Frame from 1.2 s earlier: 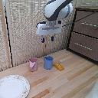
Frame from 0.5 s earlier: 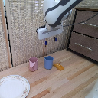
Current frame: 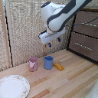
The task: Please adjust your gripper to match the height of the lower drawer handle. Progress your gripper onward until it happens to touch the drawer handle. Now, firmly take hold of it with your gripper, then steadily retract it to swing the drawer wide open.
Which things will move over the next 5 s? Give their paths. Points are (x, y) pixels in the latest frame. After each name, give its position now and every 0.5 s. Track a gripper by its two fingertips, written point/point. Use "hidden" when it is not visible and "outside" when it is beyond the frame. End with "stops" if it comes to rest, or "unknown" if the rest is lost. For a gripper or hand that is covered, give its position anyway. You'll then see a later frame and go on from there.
gripper: (59, 41)/(51, 46) (61, 43)/(55, 48) (62, 43)/(57, 49) (67, 42)/(63, 50) (70, 42)/(67, 50) (72, 44)/(70, 51) (77, 44)/(74, 51) (83, 44)/(79, 51) (86, 46)/(82, 52) (85, 47)/(83, 49) (82, 48)/(81, 49)

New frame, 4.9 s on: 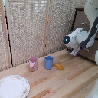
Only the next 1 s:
brown fabric drawer with pale handle: (85, 46) (83, 48) (81, 50)
gripper: (83, 47)/(82, 48) (78, 49)/(78, 50) (75, 50)/(74, 51)

